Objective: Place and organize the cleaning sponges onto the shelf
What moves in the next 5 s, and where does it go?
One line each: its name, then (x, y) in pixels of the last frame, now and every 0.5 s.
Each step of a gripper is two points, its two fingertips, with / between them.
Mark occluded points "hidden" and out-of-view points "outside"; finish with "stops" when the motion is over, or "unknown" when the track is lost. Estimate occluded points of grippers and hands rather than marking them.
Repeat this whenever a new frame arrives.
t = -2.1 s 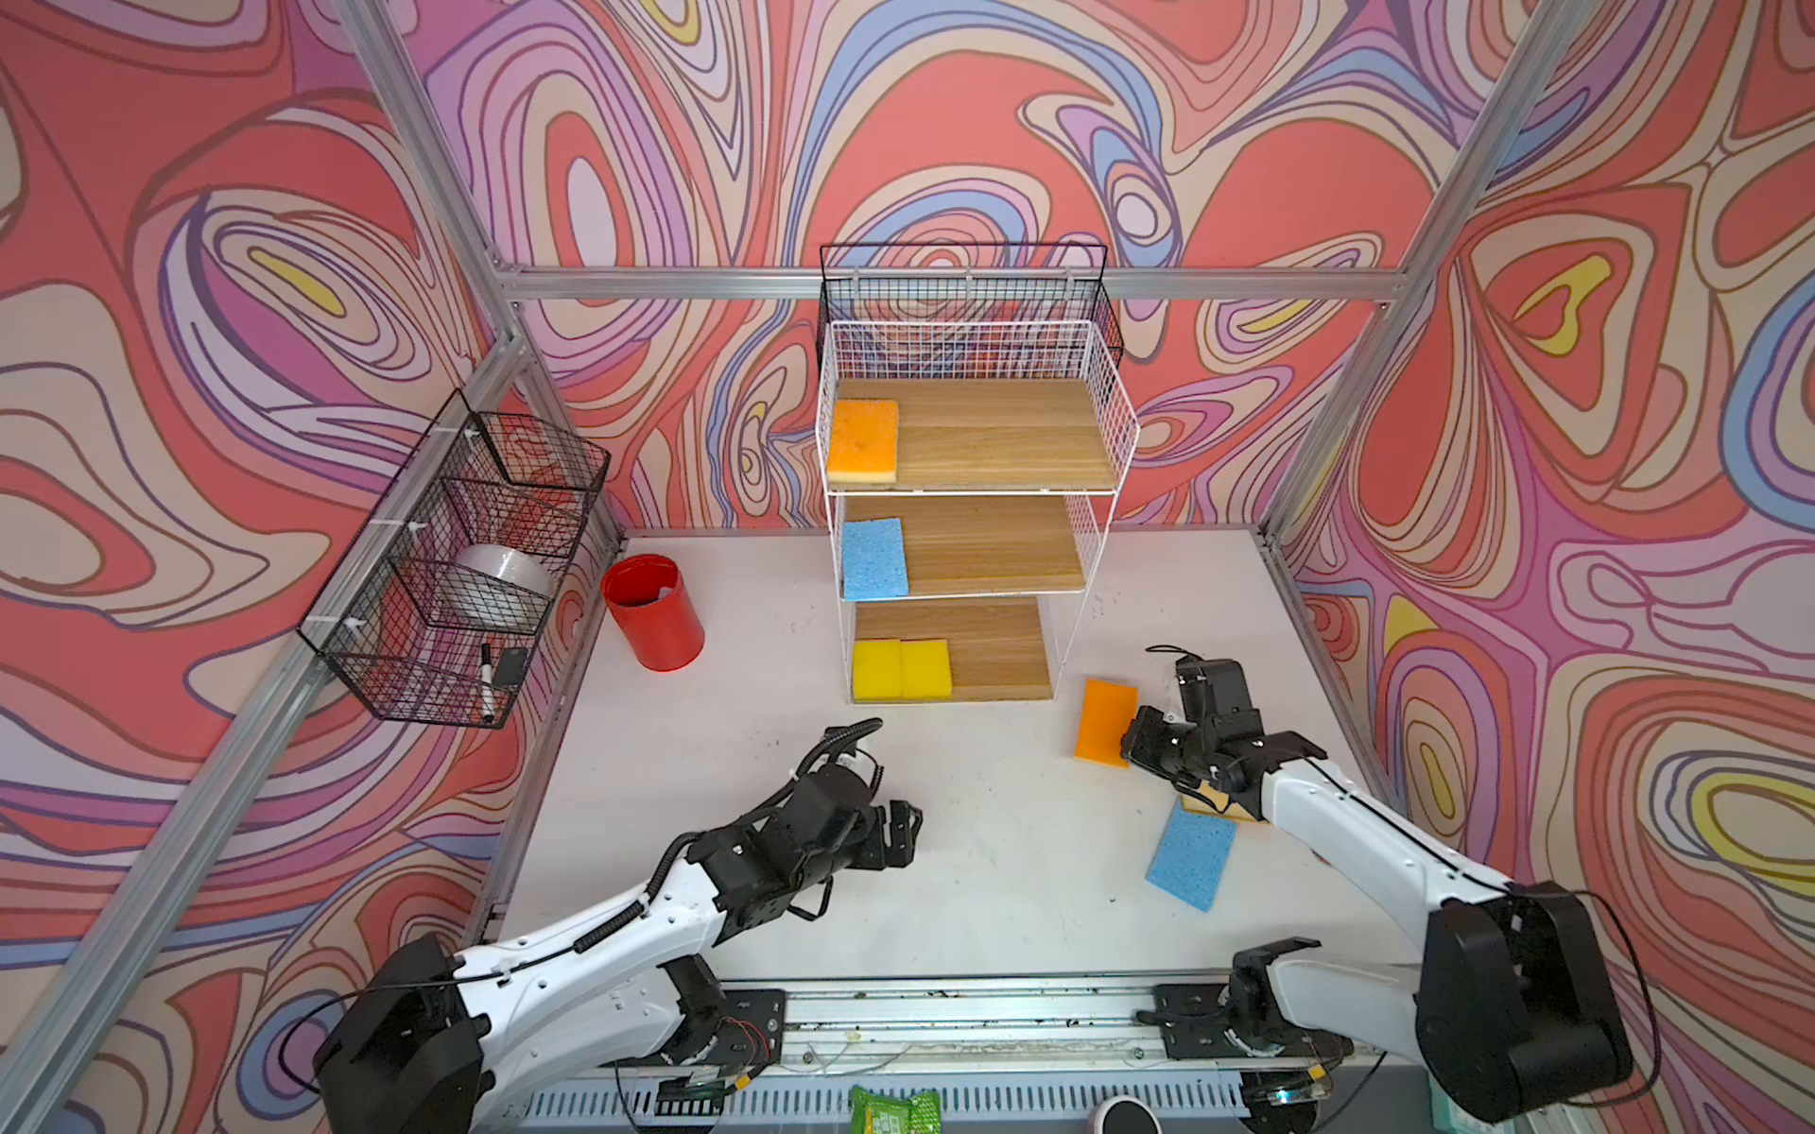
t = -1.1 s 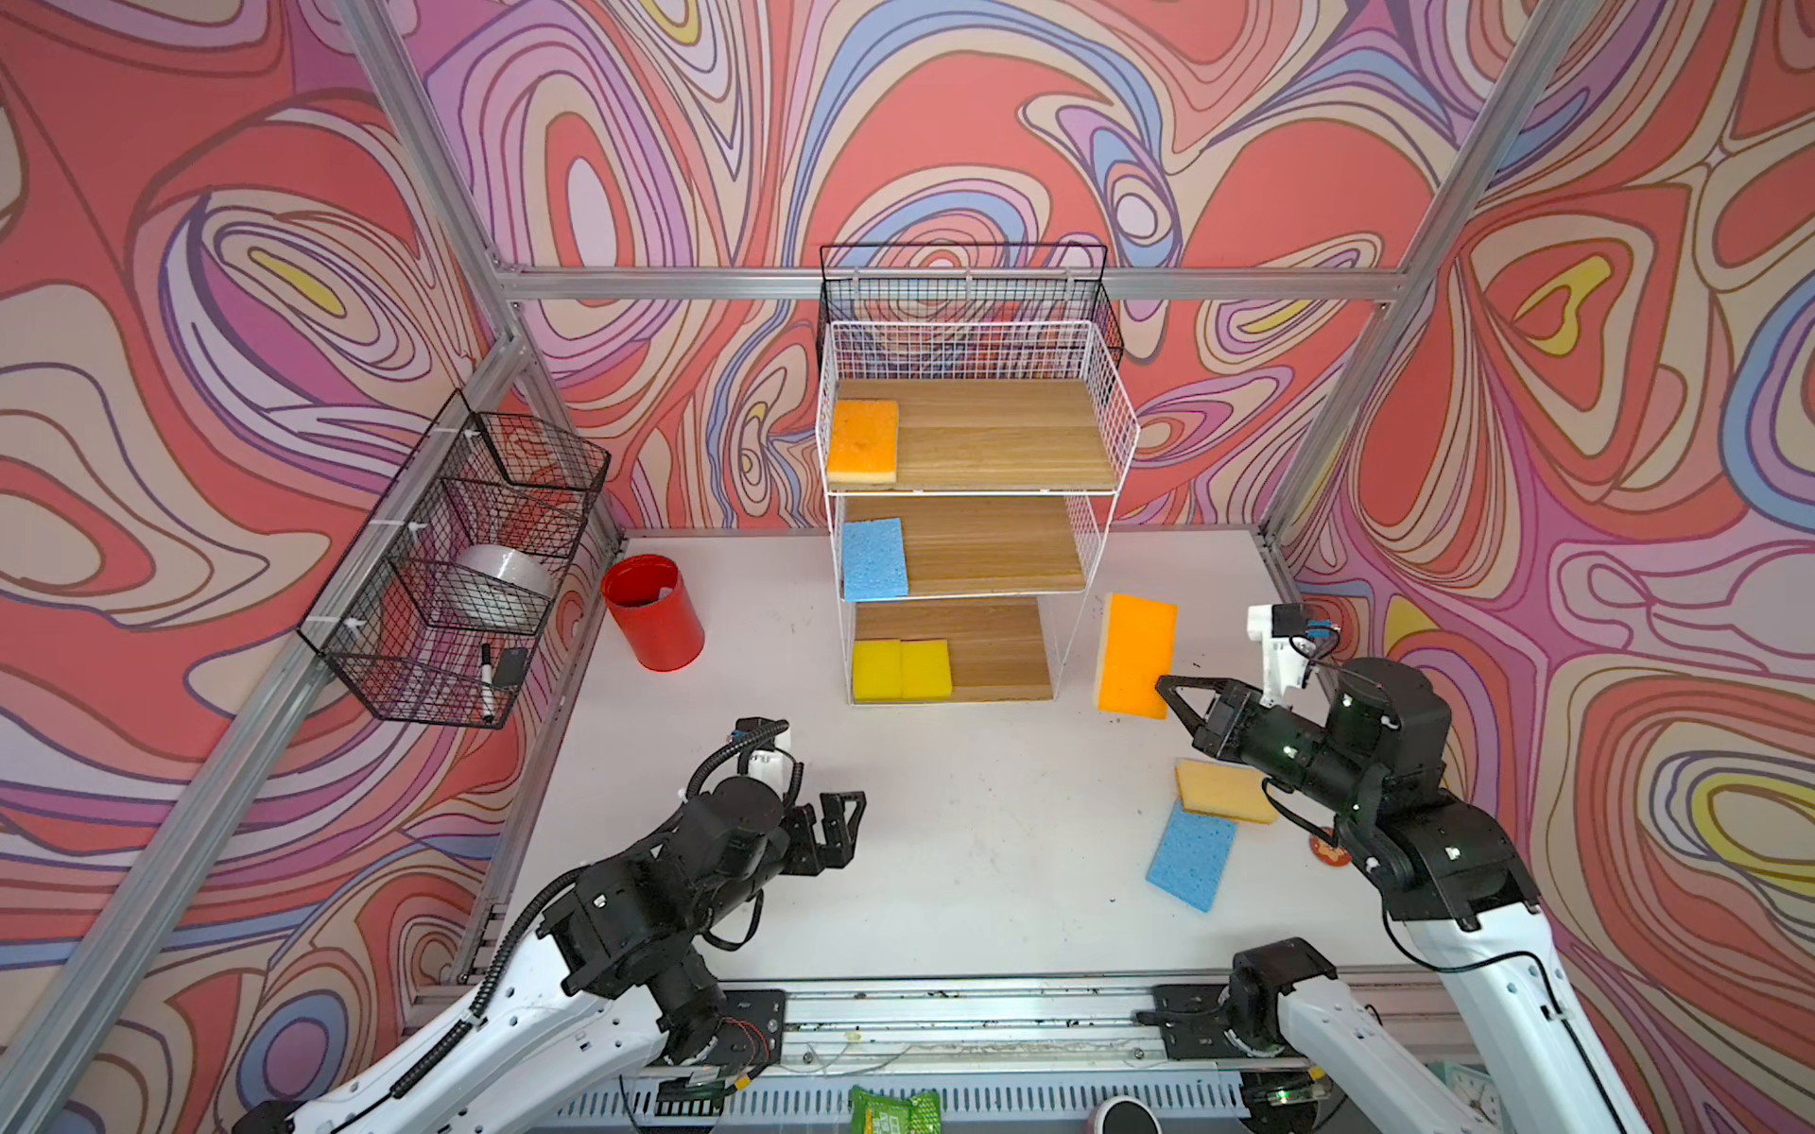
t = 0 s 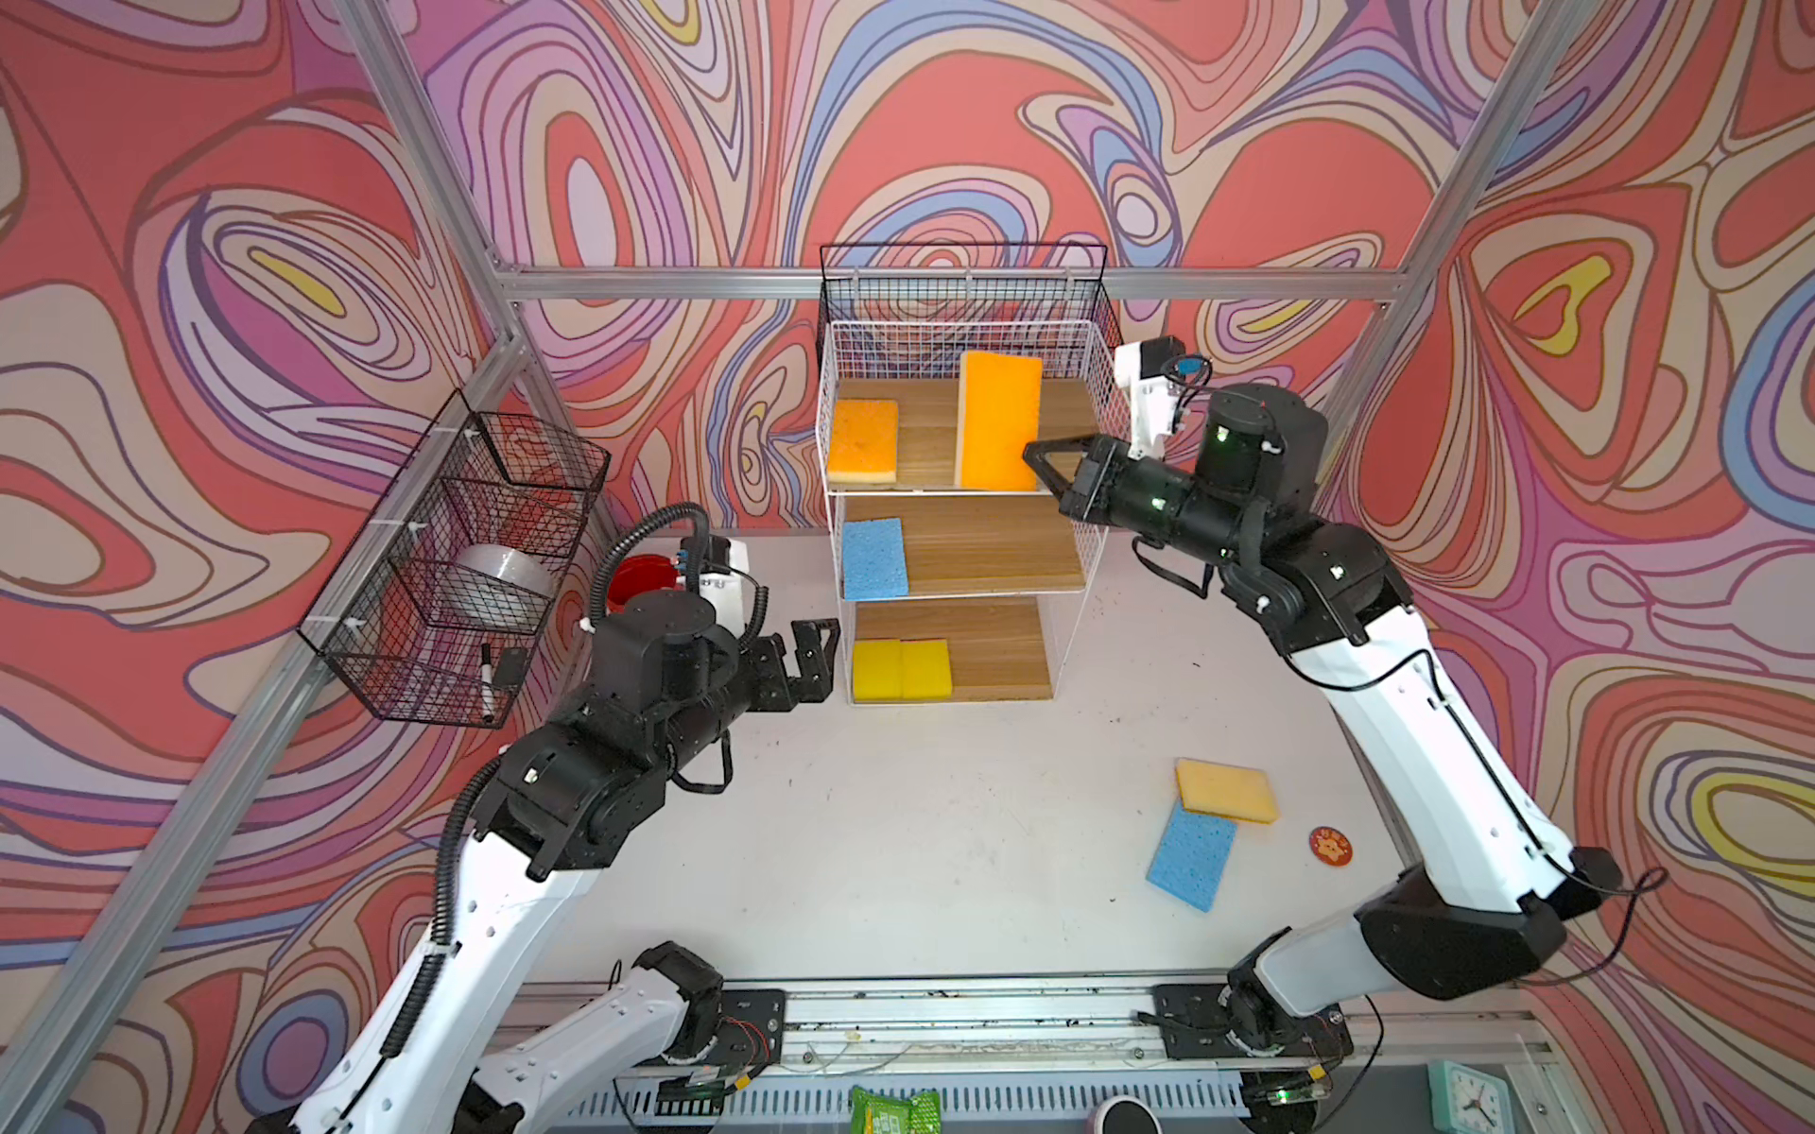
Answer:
orange sponge: (998, 420) (977, 411) (956, 403) (946, 393) (958, 395) (947, 414) (968, 406) (983, 401) (958, 414) (942, 421) (934, 425)
robot's right gripper: (1027, 448)/(1027, 448) (952, 424)/(952, 424) (961, 443)/(961, 443) (965, 425)/(965, 425) (989, 416)/(989, 416) (971, 437)/(971, 437) (1003, 435)/(1003, 435) (1023, 408)/(1023, 408) (987, 434)/(987, 434) (970, 436)/(970, 436) (965, 437)/(965, 437)

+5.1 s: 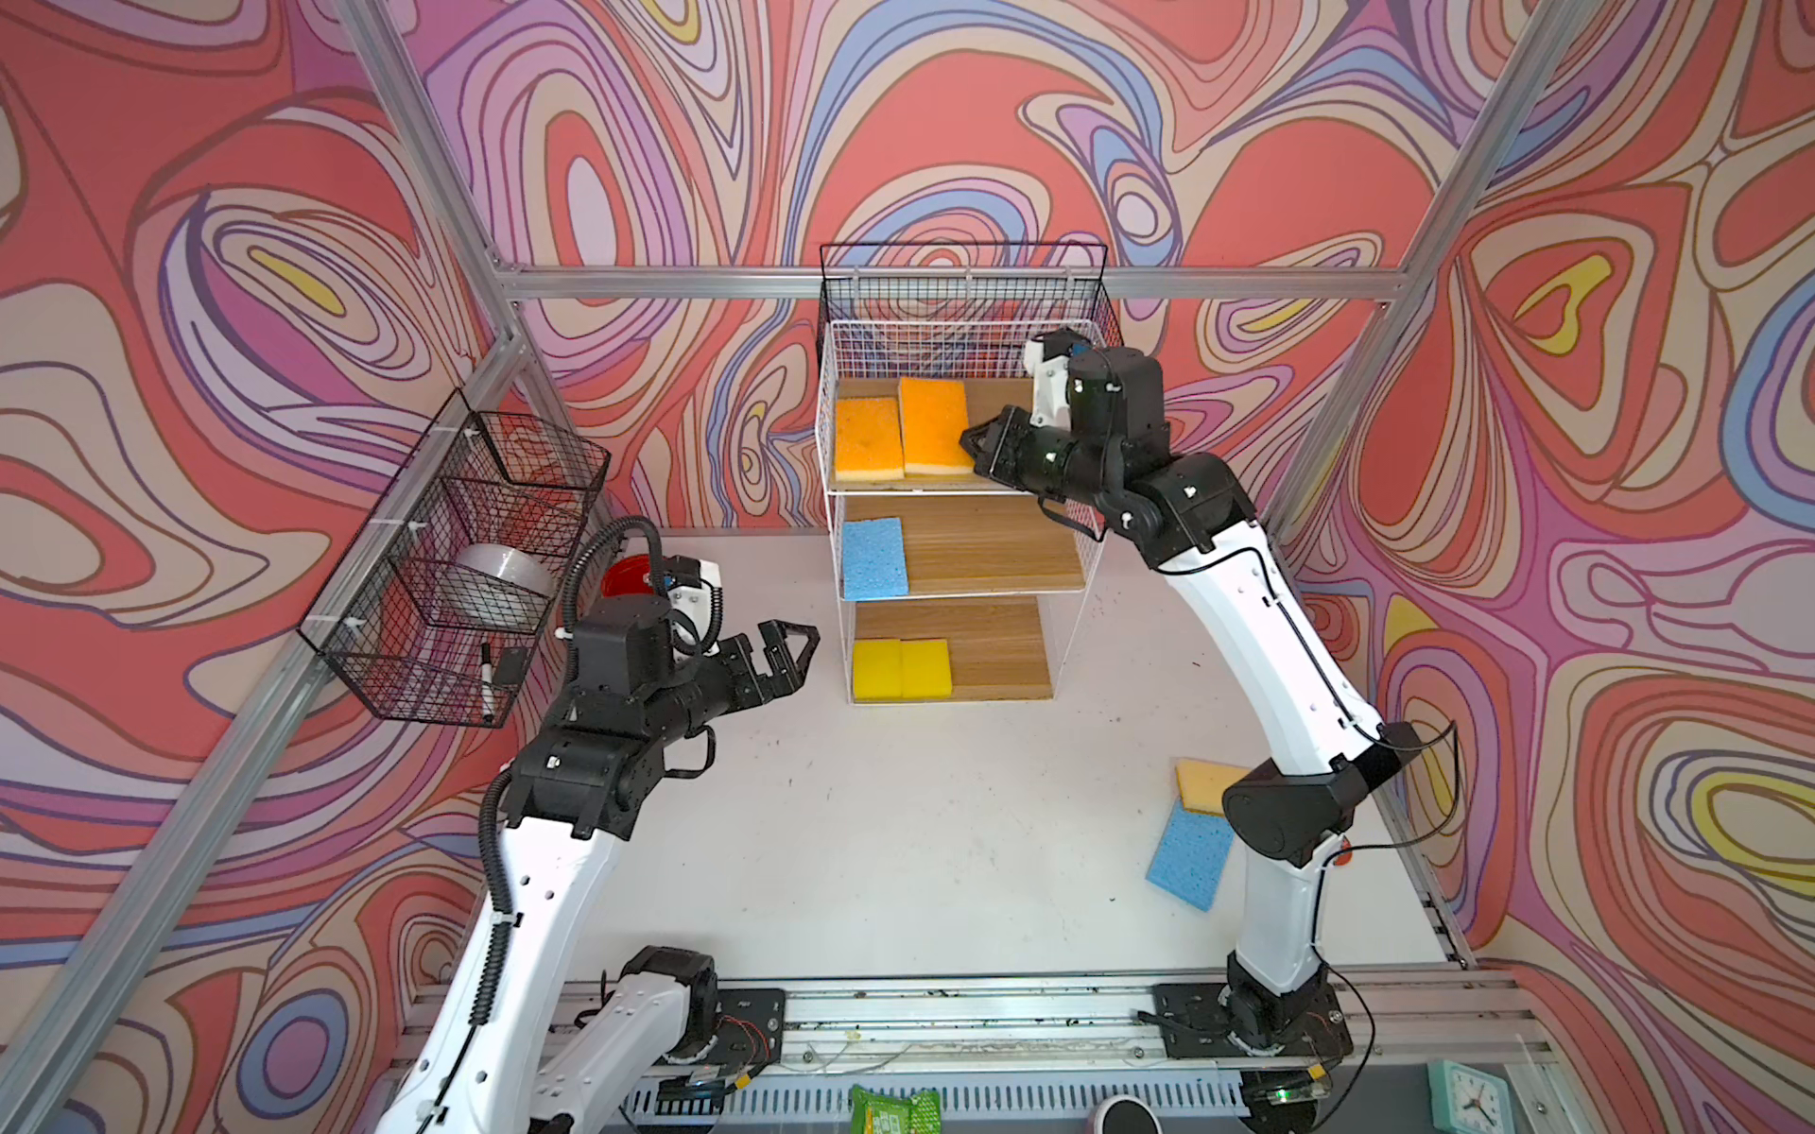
robot's left gripper: (752, 654)/(816, 634) (753, 656)/(816, 637) (753, 659)/(817, 639) (753, 661)/(817, 642) (753, 661)/(817, 642) (751, 661)/(815, 641) (751, 661)/(814, 642) (751, 660)/(815, 644) (793, 716)/(855, 713) (843, 801)/(912, 809) (871, 802)/(940, 810)
robot's right gripper: (964, 438)/(964, 438) (961, 438)/(962, 438) (966, 437)/(966, 437) (969, 436)/(978, 440) (957, 438)/(967, 443) (948, 431)/(962, 438) (945, 418)/(967, 429) (972, 429)/(1000, 440) (1001, 604)/(1031, 603) (1108, 753)/(1147, 759) (1174, 759)/(1218, 778)

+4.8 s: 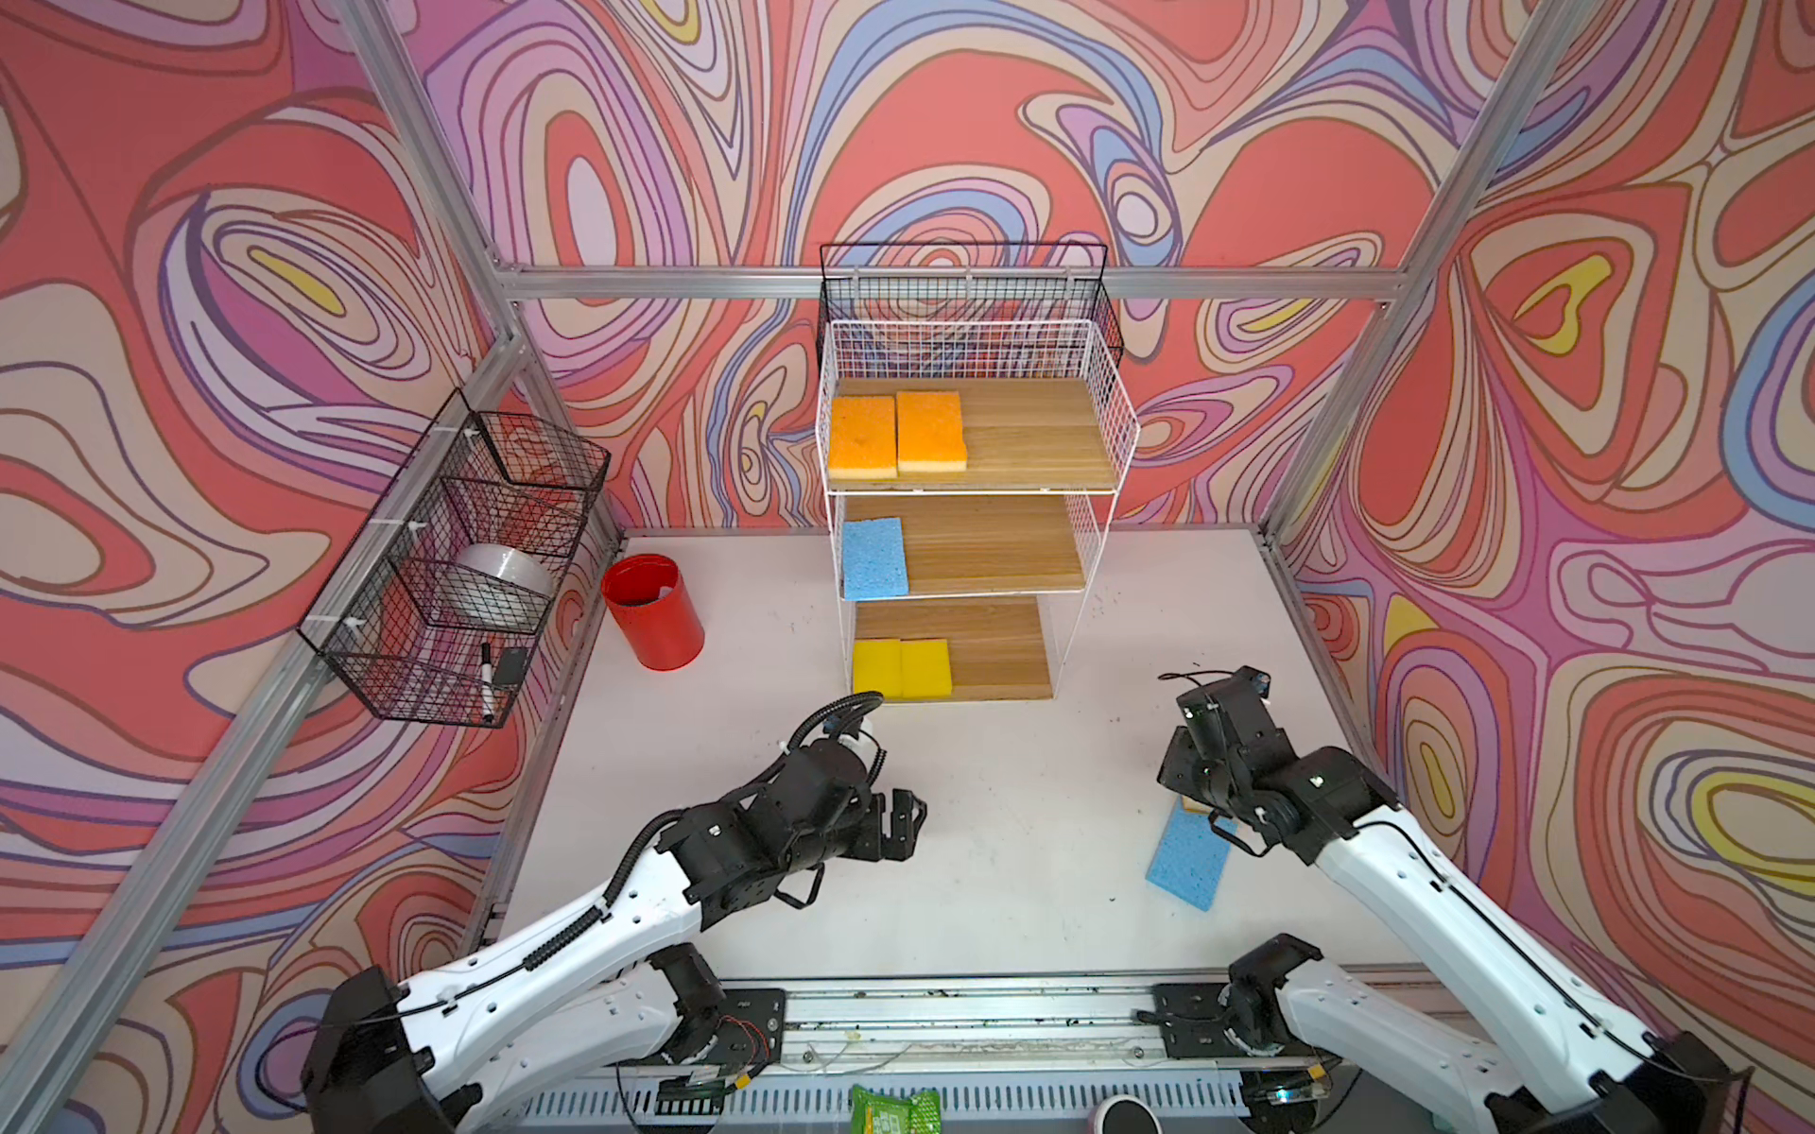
orange sponge with tan back: (1225, 791) (1224, 789) (1217, 777) hidden (1047, 729) (987, 737) (963, 717) (939, 697) (935, 703) stops
robot's left gripper: (857, 803)/(925, 809) (883, 805)/(948, 812) (883, 798)/(947, 803) (854, 800)/(918, 803) (871, 783)/(920, 780) (892, 743)/(929, 731) (916, 727)/(929, 698) (902, 722)/(903, 686) (917, 739)/(917, 694) (913, 721)/(907, 680) (932, 722)/(924, 680)
robot's right gripper: (1170, 754)/(1214, 772) (1163, 769)/(1204, 785) (1177, 775)/(1181, 777) (1156, 740)/(1156, 740) (1067, 727)/(1067, 727) (998, 731)/(998, 731) (958, 735)/(958, 735) (956, 710)/(956, 710) (945, 712)/(945, 712) (946, 721)/(946, 721) (940, 727)/(940, 727)

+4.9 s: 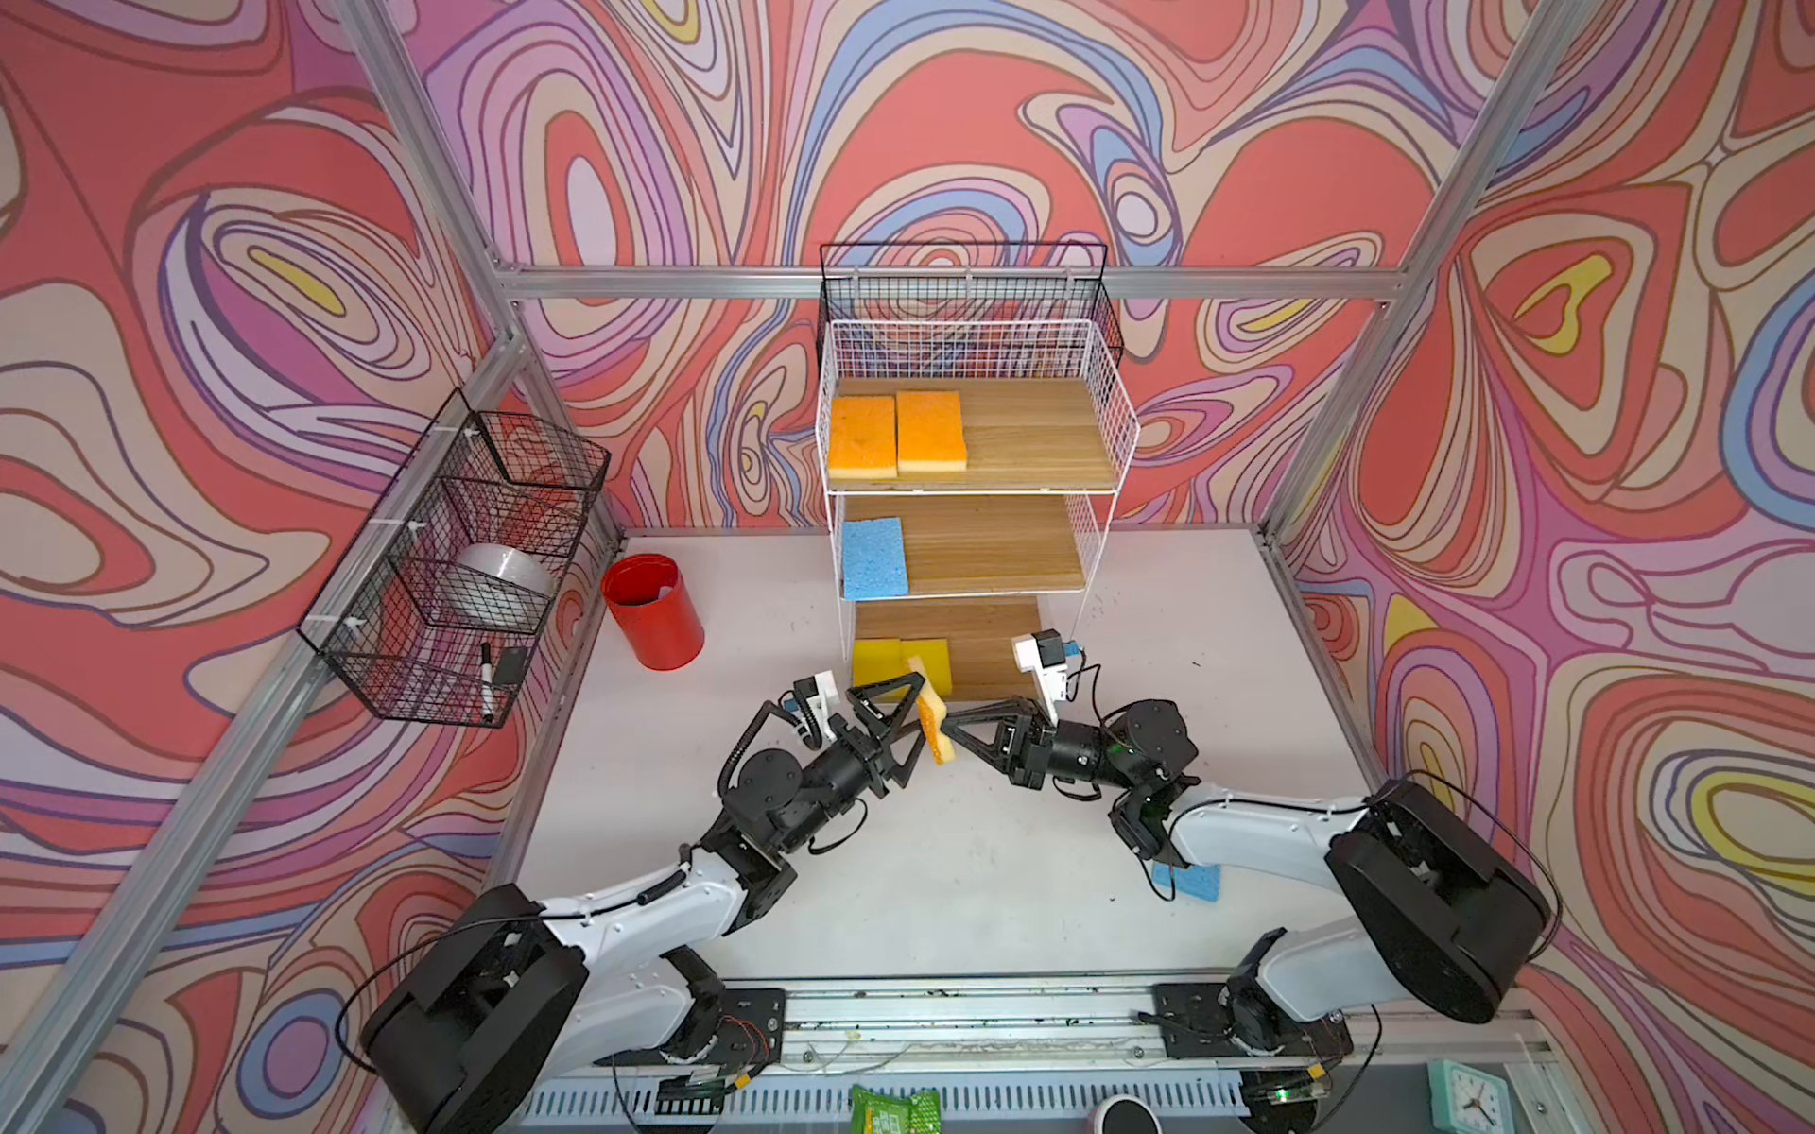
orange sponge with tan back: (930, 712) (930, 712) (936, 726) (953, 808) (970, 848) (968, 846) (965, 843) (982, 773) (1006, 658) (1018, 553) (1022, 455)
robot's left gripper: (931, 724)/(924, 682) (931, 712)/(926, 687) (918, 718)/(916, 700) (901, 760)/(910, 744) (883, 799)/(903, 778) (862, 800)/(892, 776) (852, 805)/(884, 781) (835, 778)/(873, 758) (800, 719)/(850, 709) (806, 657)/(873, 659) (828, 643)/(896, 649)
robot's right gripper: (942, 724)/(942, 724) (933, 741)/(933, 741) (941, 750)/(944, 741) (971, 794)/(988, 790) (1007, 825)/(1023, 828) (996, 884)/(1016, 885) (992, 881)/(992, 881) (995, 824)/(995, 824) (1041, 721)/(1041, 721) (1044, 588)/(1044, 588) (1073, 486)/(1073, 486)

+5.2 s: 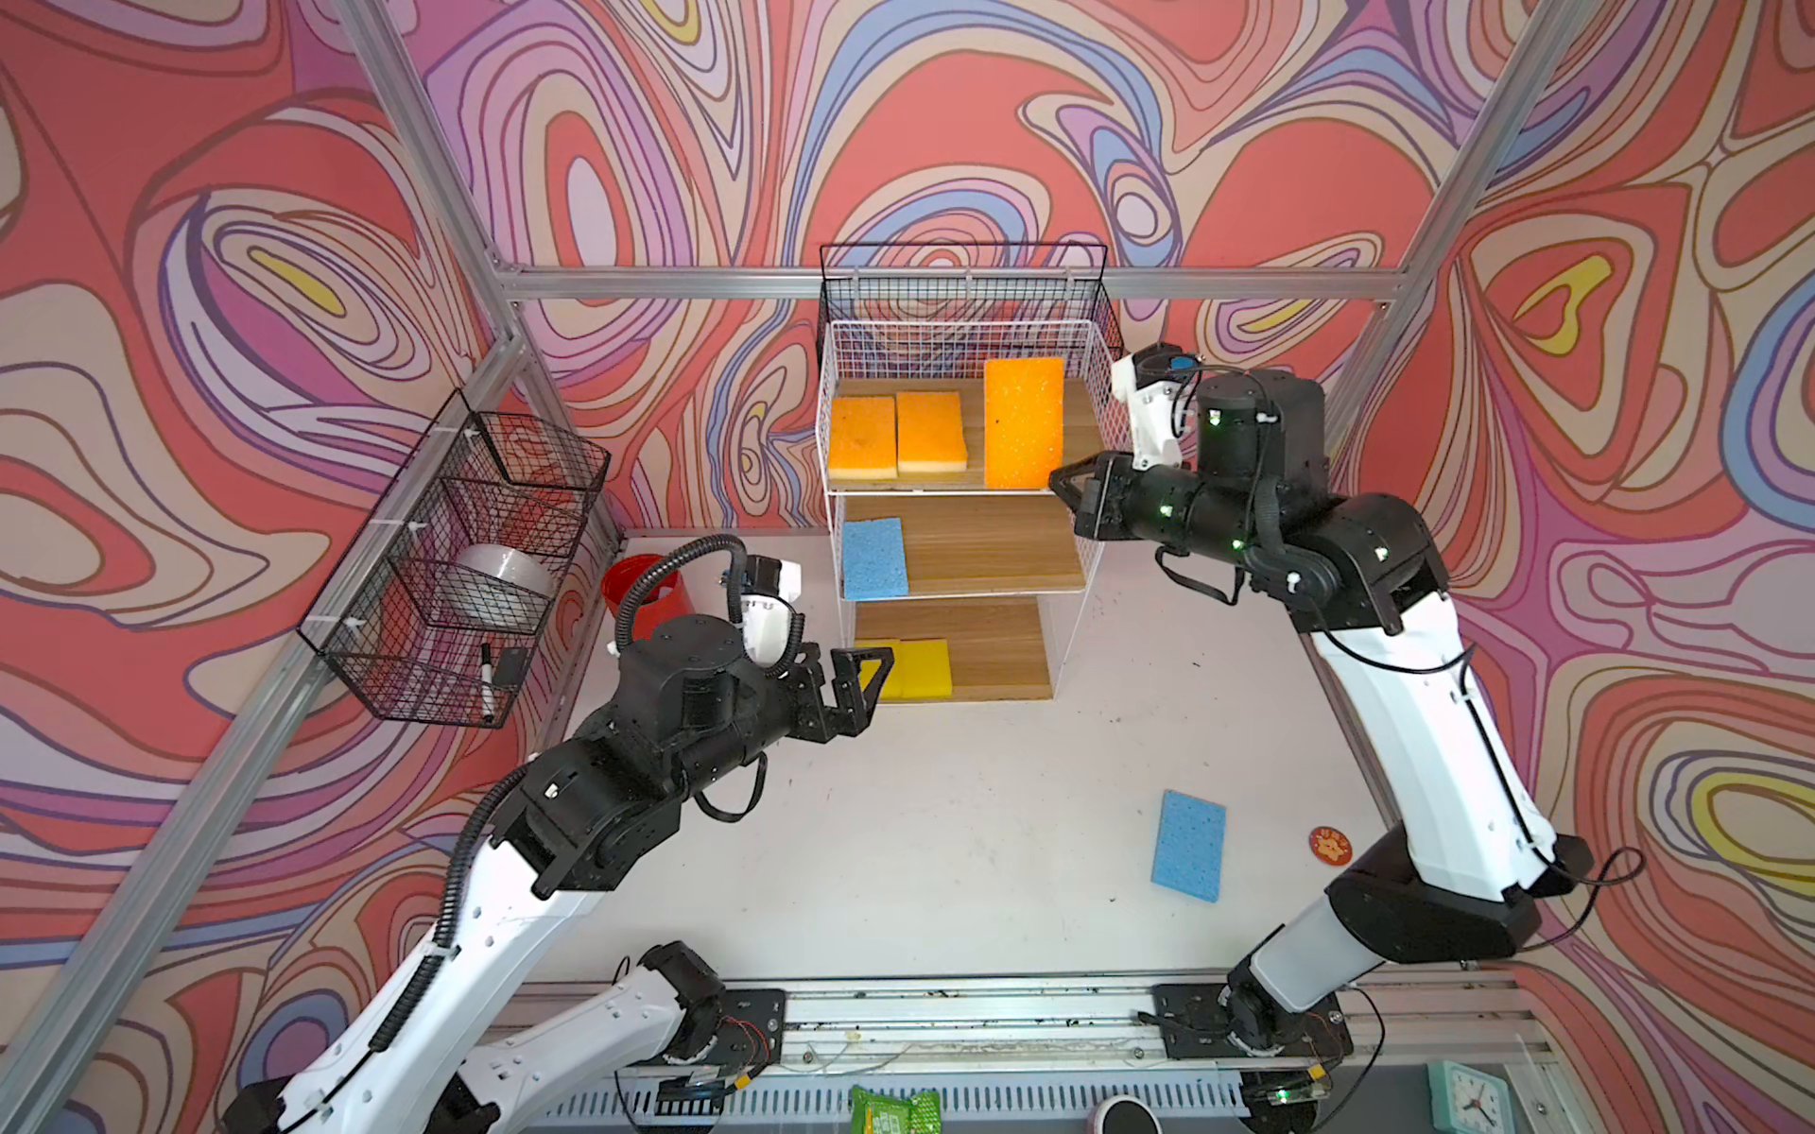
orange sponge with tan back: (1024, 422) (1010, 408) (998, 405) (1004, 408) (1014, 398) (1018, 394) (1020, 393) (1024, 386) (1018, 386) (1000, 400) (1005, 398)
robot's right gripper: (1054, 477)/(1054, 477) (1040, 460)/(1040, 460) (1029, 455)/(1029, 455) stops

